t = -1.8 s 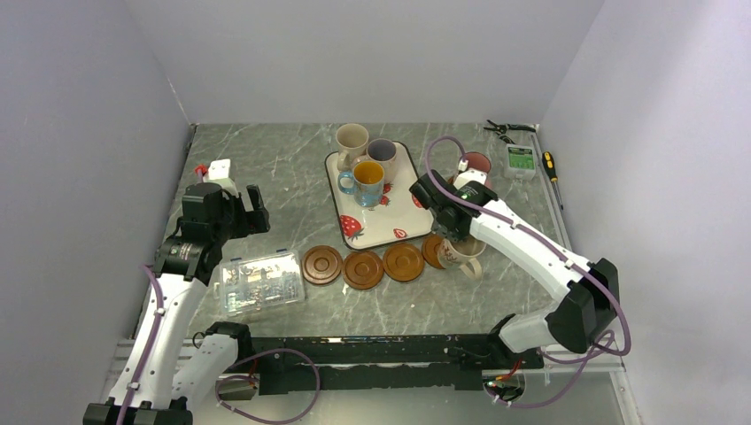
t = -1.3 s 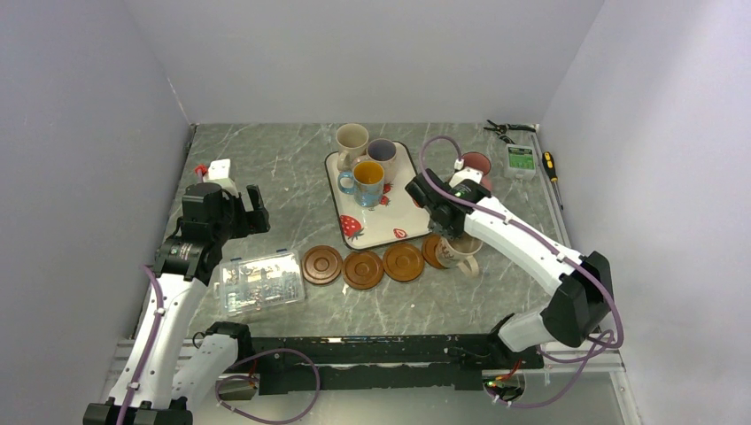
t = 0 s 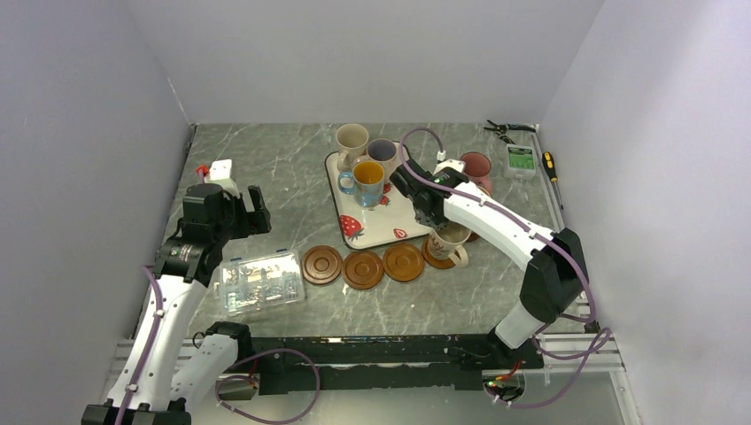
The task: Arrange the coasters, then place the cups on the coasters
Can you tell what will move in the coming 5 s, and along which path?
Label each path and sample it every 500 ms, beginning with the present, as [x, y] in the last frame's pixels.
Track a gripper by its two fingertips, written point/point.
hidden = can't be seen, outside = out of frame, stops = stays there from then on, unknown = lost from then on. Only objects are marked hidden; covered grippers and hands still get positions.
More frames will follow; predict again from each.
blue mug with orange interior: [365, 184] [365, 184] [365, 184] [365, 184] [365, 184] [365, 184] [365, 184] [364, 186] [373, 193] [388, 225] [397, 247]
robot's right gripper: [437, 221]/[437, 221] [438, 222]/[439, 222] [436, 220]/[443, 223] [431, 214]/[449, 219] [423, 198]/[444, 202] [390, 170]/[410, 172] [378, 176]/[395, 176] [384, 177]/[384, 177] [391, 179]/[391, 179] [398, 209]/[398, 209] [400, 227]/[400, 227]

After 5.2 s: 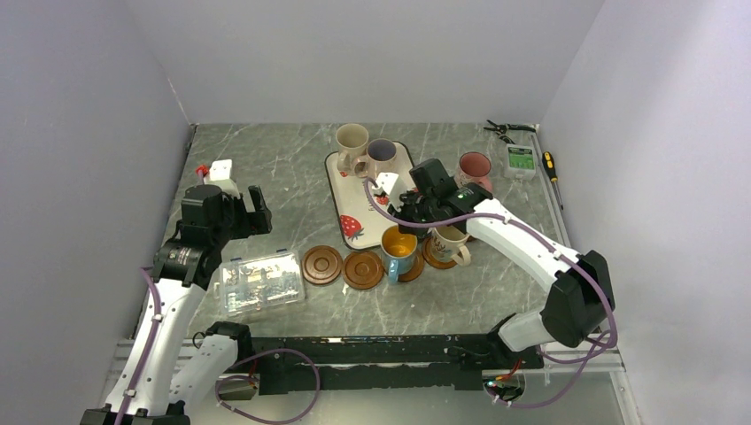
pale pink mug with purple interior: [380, 161] [380, 161] [380, 161] [380, 161] [380, 161] [380, 161] [380, 161] [380, 161] [380, 162] [380, 162] [371, 183]
robot's right gripper: [401, 228]/[401, 228] [406, 227]/[406, 227] [406, 229]/[406, 229] [407, 229]/[409, 226] [406, 221]/[410, 216] [387, 205]/[398, 197] [361, 266]/[375, 257] [371, 200]/[391, 196] [388, 154]/[405, 153] [393, 153]/[402, 152] [406, 159]/[406, 159]

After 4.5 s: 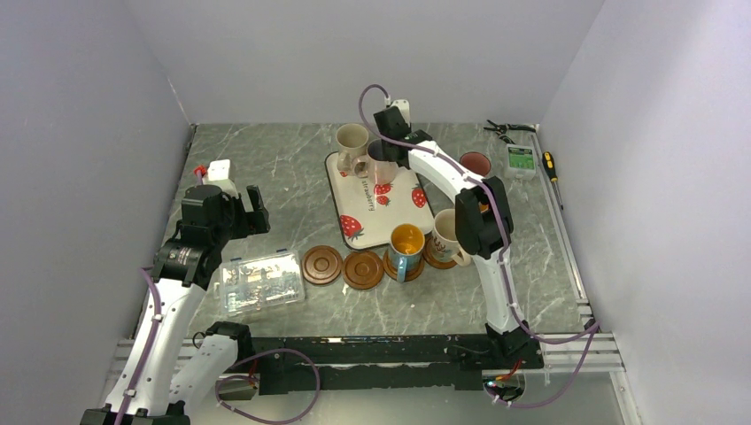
pale pink mug with purple interior: [380, 162] [371, 184] [361, 205] [353, 227] [354, 250] [355, 263] stops
robot's right gripper: [393, 153]/[401, 152] [406, 160]/[406, 160] [413, 148]/[414, 148] [366, 213]/[366, 213] [365, 237]/[366, 237] [369, 241]/[370, 240] [368, 239]/[369, 239] [369, 239]/[369, 239] [364, 240]/[372, 233] [351, 233]/[369, 221] [337, 255]/[357, 241]

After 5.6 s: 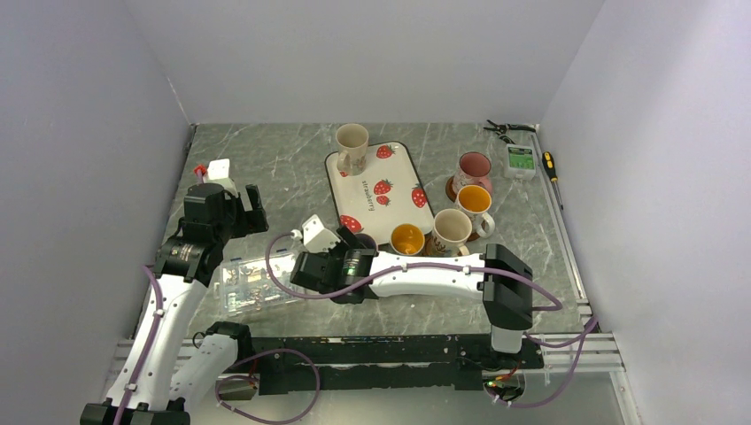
tall cream mug: [352, 149] [352, 149] [352, 149] [352, 149] [352, 149] [352, 149] [352, 149] [351, 150] [349, 154] [347, 161] [331, 209]
robot's right gripper: [340, 262]/[360, 246] [343, 263]/[364, 246] [346, 262]/[367, 246] [350, 264]/[371, 248] [350, 263]/[373, 245] [366, 189]/[397, 178] [359, 137]/[385, 133] [361, 141]/[373, 138] [366, 144]/[366, 144] [362, 137]/[363, 137] [352, 192]/[353, 191]

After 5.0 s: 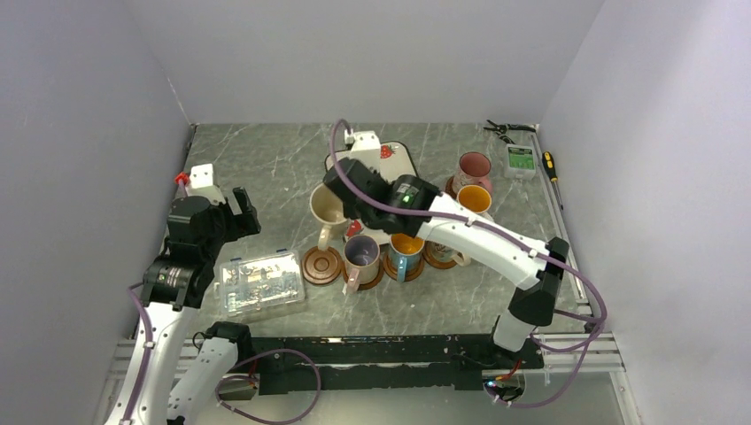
tall cream mug: [330, 214] [315, 247] stops
robot's right gripper: [352, 198]/[352, 198] [337, 225]/[338, 224] [335, 234]/[336, 234] [335, 233]/[335, 233] [334, 235]/[335, 235] [334, 238]/[335, 237] [333, 237]/[333, 237] [326, 236]/[335, 235] [313, 236]/[344, 230] [378, 184]/[411, 182] [476, 169]/[511, 177]

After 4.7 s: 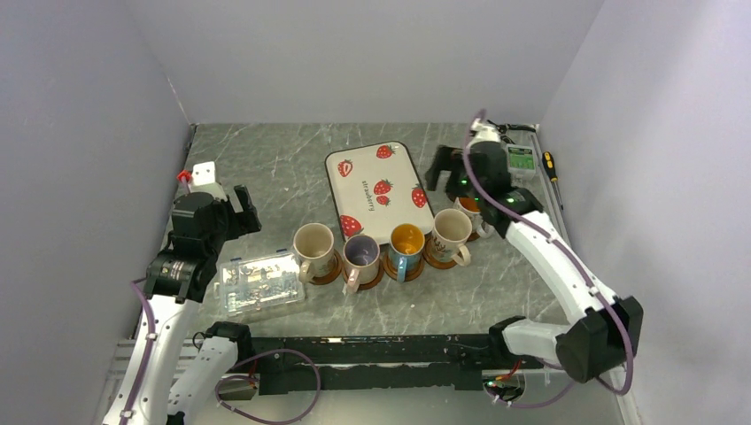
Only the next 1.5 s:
robot's left gripper: [217, 215]/[254, 207] [206, 190]/[244, 181] [198, 193]/[238, 184] [199, 192]/[239, 184]
robot's right gripper: [427, 174]/[459, 178] [492, 171]/[529, 179] [505, 173]/[543, 183] [504, 173]/[542, 182]

